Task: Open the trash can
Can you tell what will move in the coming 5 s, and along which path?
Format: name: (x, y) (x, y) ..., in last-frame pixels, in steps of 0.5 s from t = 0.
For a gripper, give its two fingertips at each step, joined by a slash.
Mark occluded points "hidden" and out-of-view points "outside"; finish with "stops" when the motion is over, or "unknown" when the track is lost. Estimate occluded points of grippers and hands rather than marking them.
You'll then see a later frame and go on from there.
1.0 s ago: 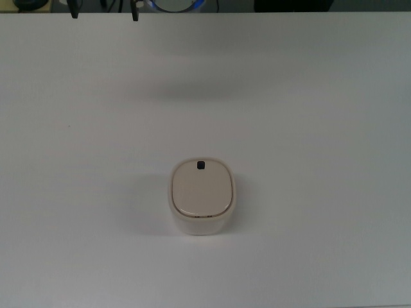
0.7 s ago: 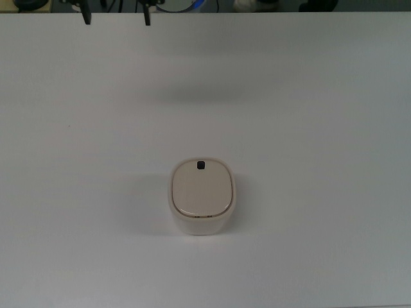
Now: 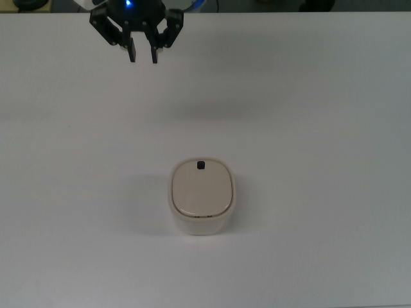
beige trash can lid: (202, 188) (202, 188) (202, 188) (202, 188) (202, 188) (202, 188) (202, 188) (202, 189) (203, 197) stops
gripper: (134, 58)/(156, 59) (157, 86)/(157, 86) (176, 116)/(176, 116) (189, 138)/(189, 138) (194, 152)/(195, 152) (193, 169)/(194, 169) (199, 170)/(199, 170) (199, 170)/(199, 170) (188, 150)/(188, 150) (141, 64)/(164, 66) (98, 5)/(150, 8)

